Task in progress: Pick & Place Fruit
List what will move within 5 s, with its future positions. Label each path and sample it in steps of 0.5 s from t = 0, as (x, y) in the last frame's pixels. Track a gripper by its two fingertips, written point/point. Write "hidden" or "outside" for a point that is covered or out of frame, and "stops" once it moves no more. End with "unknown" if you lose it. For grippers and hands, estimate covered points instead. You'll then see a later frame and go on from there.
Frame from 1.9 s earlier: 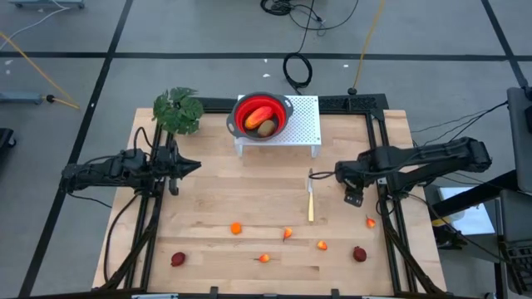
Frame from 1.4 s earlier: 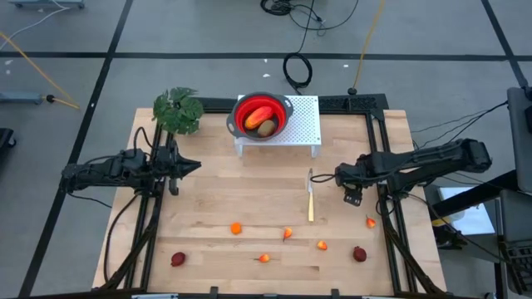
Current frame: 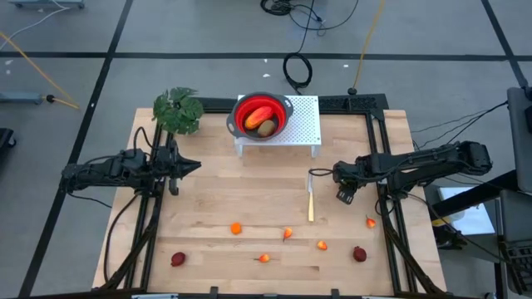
brown kiwi: hidden (329, 194) (310, 189) (307, 175) (307, 171) (306, 165) (305, 162) (305, 163) (297, 161) (288, 158) (278, 155)
robot's left gripper: (201, 164)/(201, 165) (201, 164)/(201, 165) (201, 164)/(201, 165) (201, 164)/(201, 165) (201, 164)/(201, 165) (201, 164)/(201, 165) (201, 164)/(201, 165) (201, 164)/(201, 165) (200, 159)/(200, 159) (219, 154)/(219, 155) (246, 152)/(247, 153)
robot's right gripper: (343, 188)/(347, 180) (327, 201)/(331, 195) (308, 190)/(307, 186) (311, 173)/(306, 170) (311, 173)/(305, 167) (307, 169)/(305, 156) (306, 168)/(305, 154) (306, 169)/(305, 155) (302, 164)/(302, 151) (283, 169)/(283, 157) (276, 160)/(279, 149)

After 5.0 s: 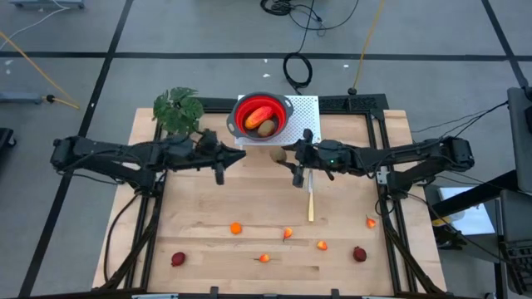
brown kiwi: (278, 155) (277, 162) (275, 168) (274, 176) (275, 189) (277, 197) (277, 200) (276, 201) (276, 201) (275, 199) (270, 182)
robot's left gripper: (246, 152)/(247, 153) (262, 161)/(262, 162) (267, 158)/(267, 167) (270, 159)/(267, 176) (273, 178)/(268, 194) (278, 187)/(272, 203) (280, 192)/(273, 208) (280, 193)/(273, 209) (279, 195)/(274, 207) (278, 193)/(273, 204) (272, 183)/(269, 194)
robot's right gripper: (276, 160)/(279, 149) (274, 161)/(277, 150) (273, 166)/(276, 155) (274, 181)/(273, 169) (276, 195)/(274, 184) (279, 202)/(275, 192) (278, 205)/(274, 195) (278, 205)/(274, 195) (278, 205)/(274, 195) (279, 206)/(277, 196) (287, 213)/(285, 202)

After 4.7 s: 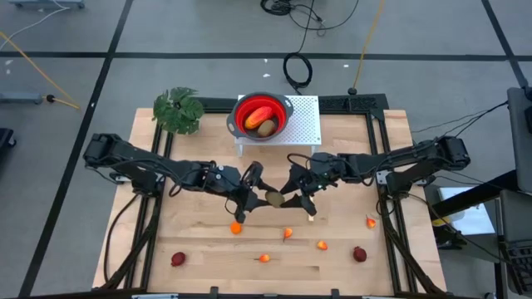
brown kiwi: (275, 199) (267, 172) (259, 145) (253, 124) (252, 120) (252, 124) (251, 126) stops
robot's left gripper: (276, 192)/(273, 201) (269, 171)/(268, 182) (257, 137)/(260, 149) (249, 112)/(254, 123) (249, 113)/(253, 123) (248, 117)/(252, 127) (249, 118)/(252, 128) (247, 116)/(253, 129) (233, 99)/(242, 114) (214, 117)/(218, 125) (222, 139)/(222, 140)
robot's right gripper: (281, 208)/(278, 197) (289, 213)/(288, 203) (293, 210)/(292, 206) (292, 206)/(292, 206) (290, 201)/(290, 201) (290, 200)/(290, 200) (290, 200)/(290, 200) (290, 200)/(290, 200) (290, 200)/(290, 200) (291, 201)/(291, 201) (294, 209)/(294, 209)

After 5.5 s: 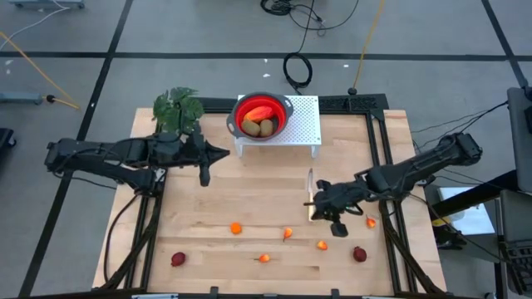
robot's left gripper: (230, 152)/(230, 152) (232, 160)/(232, 160) (226, 162)/(226, 162) (215, 165)/(215, 165) stops
robot's right gripper: (312, 219)/(312, 219) (337, 223)/(337, 223) (353, 224)/(353, 224) (360, 222)/(362, 220) (358, 224)/(366, 217) (367, 229)/(378, 222) (366, 230)/(376, 223) (366, 230)/(376, 224) (367, 232)/(376, 228) (365, 233)/(373, 229) (364, 229)/(372, 225)

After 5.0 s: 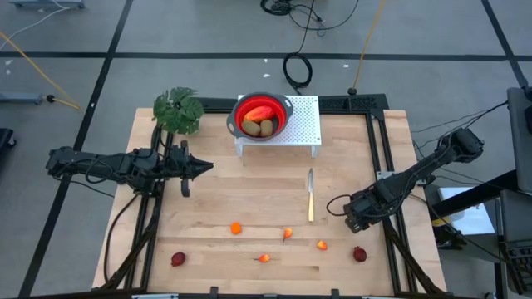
red-orange cherry: hidden hidden hidden hidden hidden hidden hidden hidden (353, 223) (337, 220) (322, 207)
robot's left gripper: (213, 165)/(213, 166) (213, 165)/(213, 166) (213, 165)/(214, 166) (213, 165)/(213, 166) (213, 165)/(213, 166) (213, 165)/(214, 166) (213, 165)/(214, 166) (213, 165)/(214, 166) (214, 165)/(214, 166) (215, 164)/(215, 165) (225, 171)/(224, 176)
robot's right gripper: (364, 229)/(372, 225) (361, 226)/(369, 222) (361, 226)/(369, 222) (362, 226)/(368, 223) (363, 226)/(370, 223) (362, 224)/(367, 222) (363, 223)/(366, 222) (365, 223)/(365, 223) (359, 226)/(359, 226) (342, 224)/(342, 224) (327, 209)/(327, 209)

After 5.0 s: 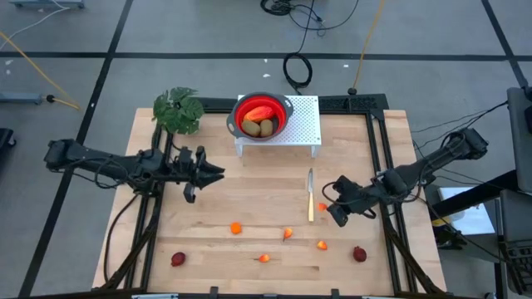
red-orange cherry: (322, 207) (312, 189) (306, 184) (303, 177) (303, 178) (301, 182) (297, 181) (292, 184) (289, 190) stops
robot's left gripper: (225, 171)/(224, 176) (242, 167)/(241, 179) (273, 173)/(274, 187) (290, 178)/(292, 192) (292, 170)/(296, 184) (293, 169)/(297, 183) (291, 170)/(295, 183) (290, 173)/(294, 185) (293, 184)/(296, 196) (293, 186)/(297, 199) (294, 192)/(296, 197)
robot's right gripper: (327, 209)/(327, 209) (318, 191)/(318, 191) (313, 184)/(313, 184) (310, 176)/(310, 176) (310, 174)/(310, 174) (306, 180)/(306, 180) (305, 179)/(305, 179) (299, 183)/(299, 183) (296, 188)/(296, 188) stops

